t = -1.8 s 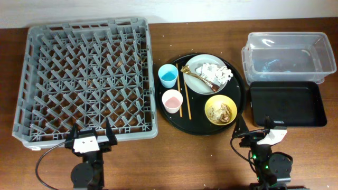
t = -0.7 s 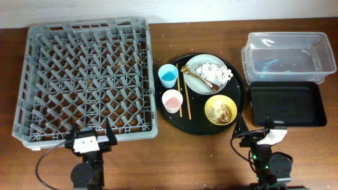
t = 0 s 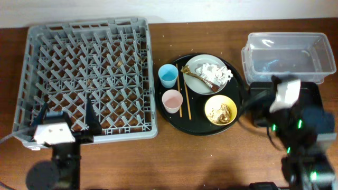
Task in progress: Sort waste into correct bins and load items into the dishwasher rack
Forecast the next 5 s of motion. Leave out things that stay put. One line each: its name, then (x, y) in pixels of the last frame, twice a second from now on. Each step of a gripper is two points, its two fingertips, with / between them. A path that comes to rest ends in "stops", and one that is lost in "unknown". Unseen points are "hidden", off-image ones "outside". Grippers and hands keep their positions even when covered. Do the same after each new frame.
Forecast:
gold-brown snack wrapper: (200, 79) (200, 79) (200, 79) (246, 64) (267, 57) stops
crumpled white napkin: (215, 73) hidden hidden (280, 62) stops
yellow bowl: (221, 110) (221, 110) (221, 110) (221, 110) (221, 110) (224, 109) (251, 96) (285, 87) (290, 92) (240, 97) (226, 107)
food scraps: (221, 113) (221, 113) (221, 113) (221, 113) (221, 113) (223, 112) (253, 102) (282, 103) (277, 111) stops
robot's left gripper: (48, 103)/(88, 98) (81, 82)/(112, 80) (83, 83)/(114, 81) stops
robot's right gripper: (239, 84)/(271, 75) (216, 62)/(238, 57) (198, 78)/(213, 68) (284, 36)/(285, 36) (236, 58)/(260, 63) (208, 113)/(210, 113) (240, 87)/(240, 88) (276, 90)/(276, 90) (298, 87)/(298, 87) (228, 87)/(228, 87) (211, 104)/(211, 104)

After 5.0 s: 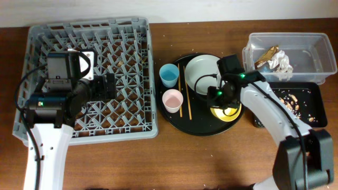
yellow bowl: (226, 107) (218, 106) stops
pink cup: (172, 101) (172, 101) (175, 75) (160, 68) (148, 82) (140, 97) (137, 104) (138, 105) stops
blue cup: (168, 75) (168, 75) (168, 75) (168, 75) (168, 75) (168, 75) (172, 73) (178, 68) (184, 63) (171, 60) (159, 60)
robot's left gripper: (84, 83)/(114, 81) (84, 83)/(114, 81) (94, 83)/(121, 82) (155, 76)/(154, 70) (154, 75)/(153, 72) (122, 92)/(136, 91) (126, 105)/(151, 105) (107, 74)/(137, 74) (136, 67)/(158, 63) (161, 69)/(168, 63) (162, 68)/(164, 63)
robot's right gripper: (211, 104)/(211, 104) (184, 80)/(201, 80) (189, 91)/(189, 91) (171, 62)/(171, 62) (156, 72)/(165, 71) (198, 72)/(213, 72) (185, 68)/(200, 67) (179, 78)/(180, 78) (193, 62)/(193, 62) (171, 62)/(171, 62) (165, 60)/(165, 60)

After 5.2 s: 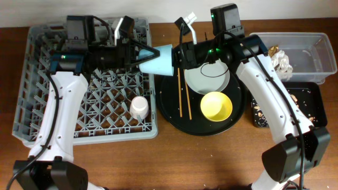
yellow bowl: (216, 106) (216, 106) (216, 106) (216, 106) (216, 106) (216, 107) (203, 99) (129, 44) (119, 28) (130, 34) (137, 48)
blue cup: (157, 60) (147, 51) (141, 72) (138, 80) stops
robot's left gripper: (158, 60)/(159, 54) (142, 51)/(147, 45) (129, 71)/(145, 72) (117, 52)/(146, 53) (117, 53)/(149, 52) (185, 90)/(208, 91) (199, 105)/(199, 105) (108, 31)/(108, 31) (117, 32)/(117, 32) (122, 34)/(122, 34) (166, 43)/(184, 53)
robot's right gripper: (161, 62)/(161, 62) (182, 56)/(195, 59) (202, 73)/(225, 75) (212, 67)/(233, 67) (211, 84)/(227, 85) (251, 67)/(269, 73) (248, 66)/(271, 74) stops

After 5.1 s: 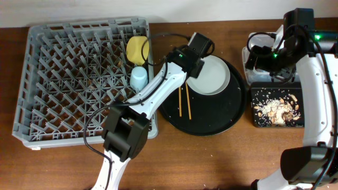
light grey plate: (206, 74) (208, 75) (211, 78) (104, 32) (103, 36) (110, 42) (110, 42) (110, 42) (110, 41) stops
wooden chopstick: (179, 90) (179, 90) (182, 84) (182, 83) (182, 83) (182, 83) (178, 74) (152, 70) (119, 101) (125, 104) (126, 104)
wooden chopstick: (187, 93) (187, 93) (188, 88) (189, 88) (189, 88) (189, 88) (189, 88) (189, 88) (190, 88) (195, 88) (157, 88)
robot's left gripper: (177, 56)/(194, 64) (193, 88)/(203, 87) (194, 78)/(194, 78) (81, 24)/(81, 24) (96, 10)/(123, 22) (175, 84)/(189, 88) (181, 86)/(181, 86) (143, 48)/(143, 48) (107, 99)/(123, 98) (170, 82)/(182, 84) (191, 97)/(191, 97)

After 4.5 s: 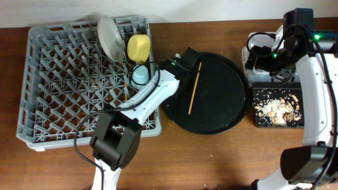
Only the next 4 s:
wooden chopstick: (195, 88) (155, 88) (115, 87) (124, 99) (125, 90) stops
robot's left gripper: (173, 86)/(184, 87) (191, 99)/(191, 99) (113, 89)/(113, 89) (109, 99)/(118, 98) (80, 88)/(113, 80) (80, 88)/(113, 80) (80, 88)/(113, 80) (80, 88)/(113, 80) (70, 122)/(97, 111)
robot's right gripper: (246, 66)/(273, 75) (246, 66)/(273, 75) (246, 66)/(273, 75) (246, 66)/(273, 75) (246, 66)/(273, 75) (226, 52)/(257, 50) (227, 116)/(253, 112) stops

